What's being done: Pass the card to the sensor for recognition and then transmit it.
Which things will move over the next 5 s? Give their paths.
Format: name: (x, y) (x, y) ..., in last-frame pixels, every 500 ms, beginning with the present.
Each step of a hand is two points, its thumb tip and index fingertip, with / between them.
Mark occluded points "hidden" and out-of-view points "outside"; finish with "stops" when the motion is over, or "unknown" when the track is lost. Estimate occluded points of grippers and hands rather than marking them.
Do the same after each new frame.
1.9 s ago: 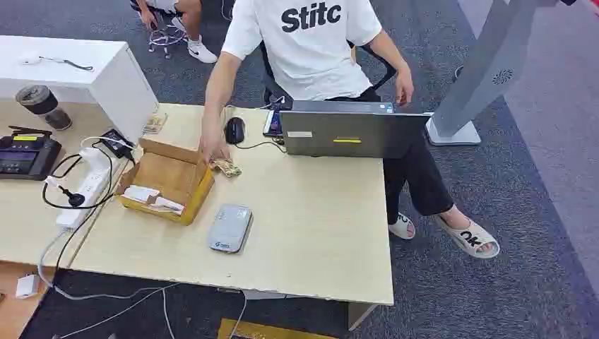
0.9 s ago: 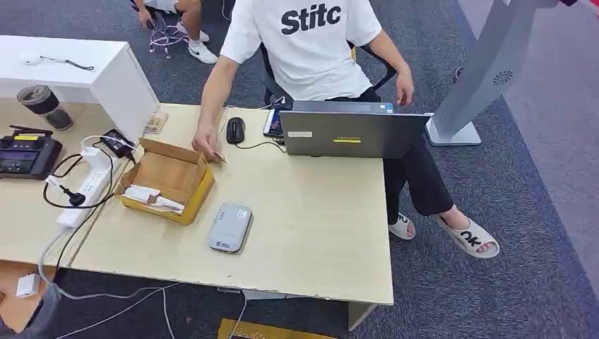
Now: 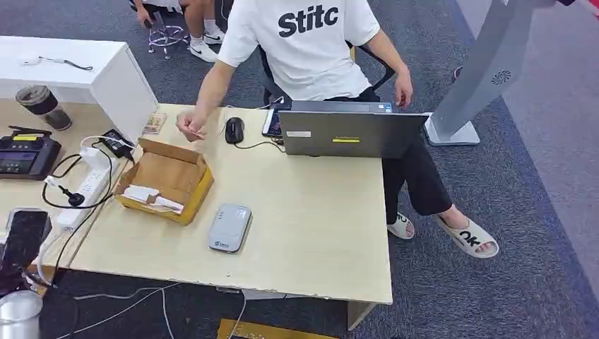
small printed card: (195, 132) (122, 130) (128, 134) (204, 156) (205, 174) (197, 164) (203, 167) (215, 197) (213, 210) (209, 216) (199, 205)
robot hand: outside (49, 208)/(3, 166) (163, 178)/(132, 123) (208, 178)/(191, 123) (208, 181)/(191, 123) (201, 164)/(200, 152) (202, 170)/(201, 161) (215, 199)/(216, 191) (216, 213)/(217, 204) (213, 220)/(216, 211) (201, 210)/(206, 202)
human hand on the left: (193, 128)/(199, 136) (122, 124)/(112, 125) (127, 125)/(117, 126) (198, 146)/(195, 153) (205, 164)/(197, 167) (203, 158)/(194, 161) (203, 148)/(194, 151) (180, 119)/(179, 124) (170, 124)/(166, 124) (165, 128)/(159, 124) (166, 131)/(160, 127)

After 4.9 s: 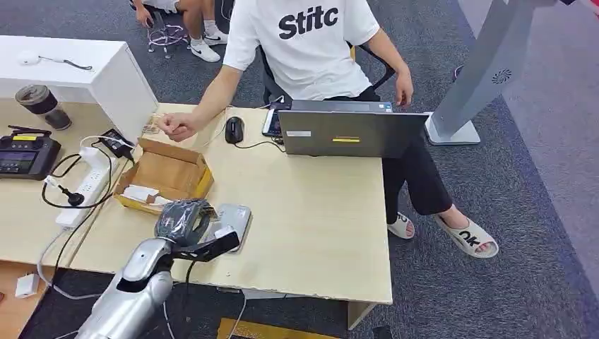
small printed card: (203, 213) (180, 176) (157, 140) (195, 142) (215, 154) stops
white paper slip: (168, 204) (168, 204) (168, 204) (168, 204) (168, 204) (168, 204) (168, 204) (168, 204) (168, 204) (166, 205) (157, 213)
robot hand: (206, 217)/(212, 210) (181, 180)/(183, 171) (156, 143)/(155, 133) (155, 183)/(135, 140) (130, 226)/(100, 169) (107, 229)/(86, 169) (118, 225)/(103, 167) (133, 234)/(124, 180) (136, 237)/(127, 185) (139, 235)/(130, 185) (145, 227)/(139, 175)
human hand on the left: (167, 130)/(160, 125) (166, 135)/(161, 134) (166, 140)/(161, 142) (187, 148)/(179, 147) (208, 164)/(194, 157) (212, 164)/(195, 155) (187, 146)/(173, 145) (179, 144)/(167, 147) (179, 144)/(166, 148) (178, 145)/(166, 149) (170, 153)/(157, 156)

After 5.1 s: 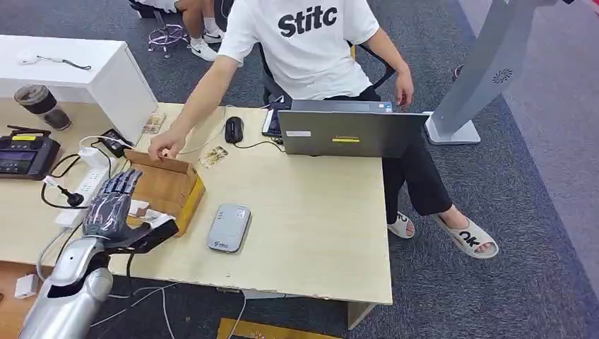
white paper slip: (154, 215) (150, 211) (154, 216) (156, 216) (139, 205) (118, 165) (114, 131) (113, 136) (112, 140) hidden hidden
robot hand: (147, 226)/(140, 172) (153, 214)/(150, 180) (157, 218)/(157, 208) (155, 221)/(153, 210) (147, 209)/(146, 198) (123, 169)/(121, 155) (107, 129)/(106, 118) (113, 144)/(96, 96) (117, 157)/(90, 91) (105, 182)/(63, 123) (78, 234)/(3, 194)
human hand on the left: (168, 155)/(154, 158) (168, 155)/(154, 158) (169, 155)/(154, 159) (169, 155)/(154, 159) (169, 155)/(154, 160) (171, 155)/(155, 163) (122, 129)/(112, 152) (124, 131)/(115, 143) (134, 141)/(125, 144) (140, 142)/(131, 143) (144, 113)/(136, 119)

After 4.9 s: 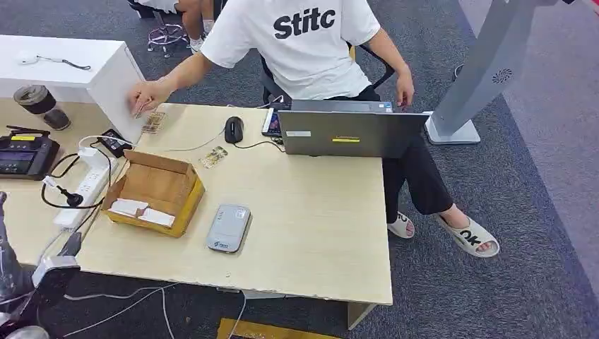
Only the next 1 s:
human hand on the left: (141, 109)/(134, 115) (156, 130)/(142, 134) (158, 127)/(145, 138)

